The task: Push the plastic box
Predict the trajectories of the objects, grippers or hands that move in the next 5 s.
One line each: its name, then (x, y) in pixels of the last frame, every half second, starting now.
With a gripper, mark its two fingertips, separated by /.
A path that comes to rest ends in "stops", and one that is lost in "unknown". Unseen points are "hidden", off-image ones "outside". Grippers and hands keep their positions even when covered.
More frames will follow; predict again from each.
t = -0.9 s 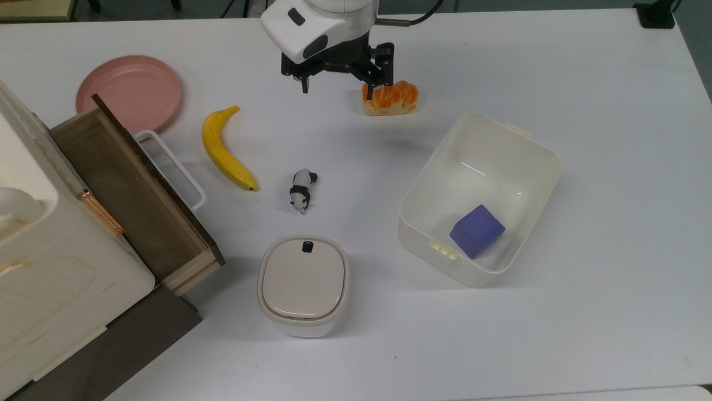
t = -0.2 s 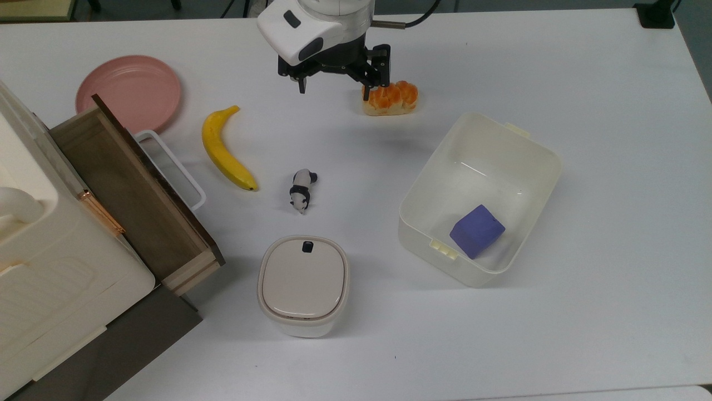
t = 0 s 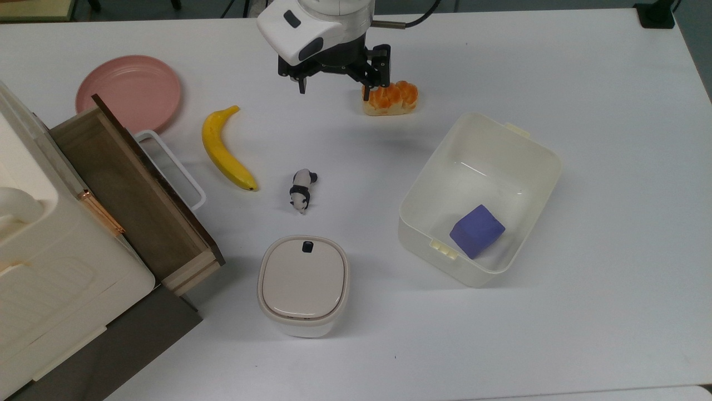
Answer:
translucent plastic box: (479, 200) (479, 200) (479, 200) (479, 200) (479, 200) (479, 200) (479, 200) (480, 201) (491, 210) (503, 216) (503, 216)
blue cube: (477, 232) (477, 232) (477, 232) (477, 232) (477, 232) (477, 232) (477, 232) (478, 232) (485, 241) (494, 248) (494, 248)
gripper: (307, 90)/(364, 97) (306, 91)/(364, 96) (305, 92)/(363, 96) (304, 92)/(362, 96) (306, 95)/(364, 92) (342, 103)/(388, 75) (381, 135)/(415, 101) (407, 165)/(435, 131) (422, 180)/(452, 149) (433, 185)/(463, 157) (394, 147)/(430, 120)

